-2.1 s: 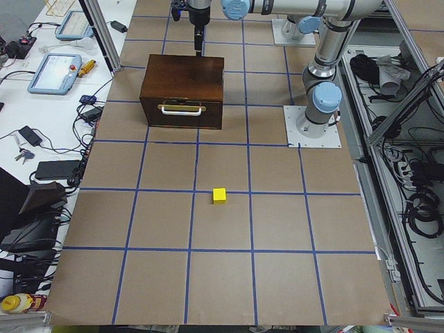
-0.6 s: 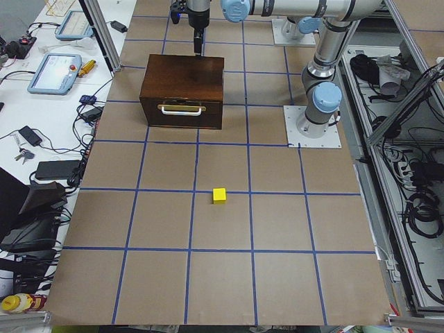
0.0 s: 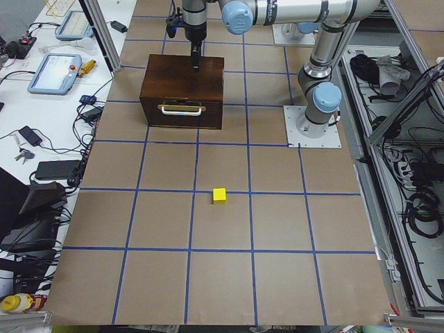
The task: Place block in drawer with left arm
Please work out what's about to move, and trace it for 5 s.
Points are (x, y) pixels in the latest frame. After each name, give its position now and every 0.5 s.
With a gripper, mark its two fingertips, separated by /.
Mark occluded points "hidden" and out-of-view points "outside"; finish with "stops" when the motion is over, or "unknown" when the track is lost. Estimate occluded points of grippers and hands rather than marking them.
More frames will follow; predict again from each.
wooden drawer with white handle: (182, 106) (182, 106) (182, 106) (182, 106) (182, 106) (182, 106) (182, 106) (182, 106) (182, 107) (182, 110) (181, 117)
robot's left gripper: (197, 82)/(199, 66) (201, 108)/(204, 90) (204, 127)/(208, 108) (192, 133)/(194, 113) (184, 137)/(185, 117) (184, 134)/(184, 114) (184, 131)/(185, 111) (182, 133)/(184, 114) (181, 136)/(183, 116) (183, 143)/(184, 123) (186, 152)/(187, 132)

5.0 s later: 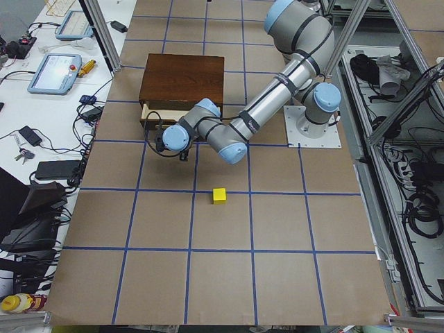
robot's left gripper: (186, 153)/(187, 133) (189, 160)/(190, 139) (191, 162)/(191, 142) (190, 161)/(191, 140) (192, 153)/(193, 132) (200, 129)/(201, 108) (203, 89)/(203, 71) (205, 69)/(204, 54) (206, 65)/(205, 51) (200, 64)/(201, 49) (199, 63)/(199, 49)

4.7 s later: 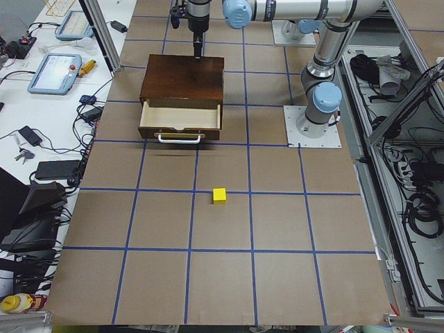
robot's left gripper: (198, 63)/(199, 49) (200, 66)/(201, 51) (207, 85)/(211, 69) (215, 125)/(224, 106) (220, 160)/(235, 143) (217, 181)/(236, 169) (210, 185)/(231, 180) (215, 191)/(236, 188) (214, 193)/(234, 191) (213, 195)/(233, 194) (210, 196)/(231, 196)

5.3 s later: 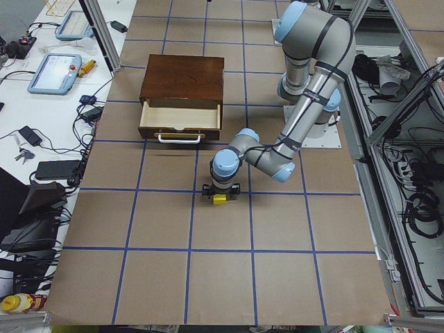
yellow block: (219, 196) (219, 192) (219, 188) (218, 179) (211, 155) (203, 138) (193, 127) (185, 116) (184, 119) stops
robot's left gripper: (210, 197)/(230, 196) (214, 197)/(226, 197) (212, 196)/(224, 196) (212, 182)/(225, 182) (209, 157)/(222, 156) (190, 132)/(203, 131) (182, 115)/(195, 115) (181, 117)/(193, 117) (179, 122)/(191, 122) (180, 122)/(191, 122) (181, 105)/(201, 105)

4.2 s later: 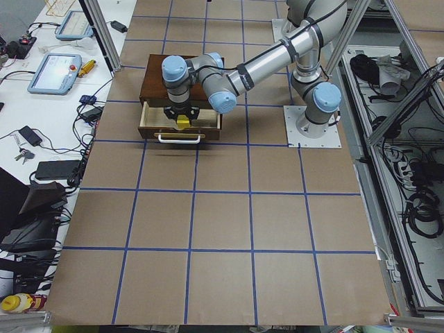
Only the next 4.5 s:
robot's left gripper: (179, 123)/(191, 123) (178, 116)/(195, 117) (187, 98)/(207, 97) (199, 84)/(219, 76) (206, 67)/(220, 56) (213, 57)/(218, 45) (212, 56)/(214, 43) (211, 53)/(212, 40) stops

